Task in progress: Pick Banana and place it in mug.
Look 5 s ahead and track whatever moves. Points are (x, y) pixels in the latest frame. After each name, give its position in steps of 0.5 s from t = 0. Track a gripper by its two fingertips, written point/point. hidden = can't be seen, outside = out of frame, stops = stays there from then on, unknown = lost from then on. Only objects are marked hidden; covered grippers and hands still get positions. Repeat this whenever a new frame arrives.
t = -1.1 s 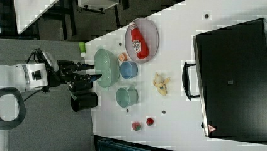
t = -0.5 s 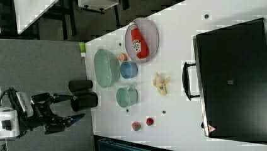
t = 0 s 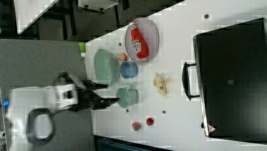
yellow peeled toy banana: (161, 84) (161, 84) (161, 84) (161, 84) (160, 84) (160, 85) (151, 84) (117, 79) (113, 85) (110, 91) (113, 95)
black robot gripper: (108, 86)/(120, 99) (125, 86)/(136, 96) (143, 87)/(152, 94) (160, 87)/(169, 91) (160, 88)/(167, 91) (159, 88)/(165, 91) (150, 88)/(156, 90) (117, 84)/(123, 86) (113, 89)/(119, 91) (110, 94)/(115, 97) (111, 99)/(116, 101)

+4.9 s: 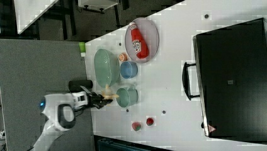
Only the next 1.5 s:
yellow peeled toy banana: (108, 95) (116, 95) (121, 95) (125, 96)
black robot gripper: (108, 98)/(113, 101) (103, 97)/(109, 101) (93, 96)/(101, 102) (83, 94)/(92, 102)

